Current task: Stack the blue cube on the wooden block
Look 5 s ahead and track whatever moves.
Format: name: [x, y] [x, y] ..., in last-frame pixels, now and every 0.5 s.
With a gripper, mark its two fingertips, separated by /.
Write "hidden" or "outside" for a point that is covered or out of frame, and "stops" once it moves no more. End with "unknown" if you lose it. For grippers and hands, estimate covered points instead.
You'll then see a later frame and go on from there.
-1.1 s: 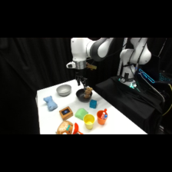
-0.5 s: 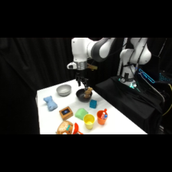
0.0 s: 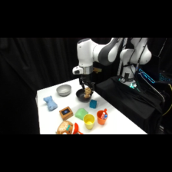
gripper: [84, 89]/[92, 93] [88, 93]/[97, 96] [90, 95]/[99, 99] [91, 99]/[100, 102] [90, 100]/[99, 103] [88, 100]/[97, 103] [88, 101]/[97, 104] [88, 102]/[97, 105] [90, 104]/[95, 106] [90, 104]/[95, 106] [91, 102]/[96, 104]

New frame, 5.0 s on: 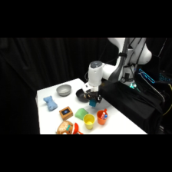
blue cube: [93, 102] [89, 99] [85, 96] [78, 97] [71, 101] [67, 105] [65, 109] [66, 110] stops
gripper: [91, 102]/[96, 104] [89, 99]/[94, 101] [84, 96]/[88, 98] [76, 96]/[81, 99] [70, 100]/[74, 103] [66, 103]/[69, 107] [65, 106]/[67, 110] [65, 108]/[67, 112] [66, 109]/[68, 112] [64, 106]/[69, 114] [63, 104]/[67, 112]

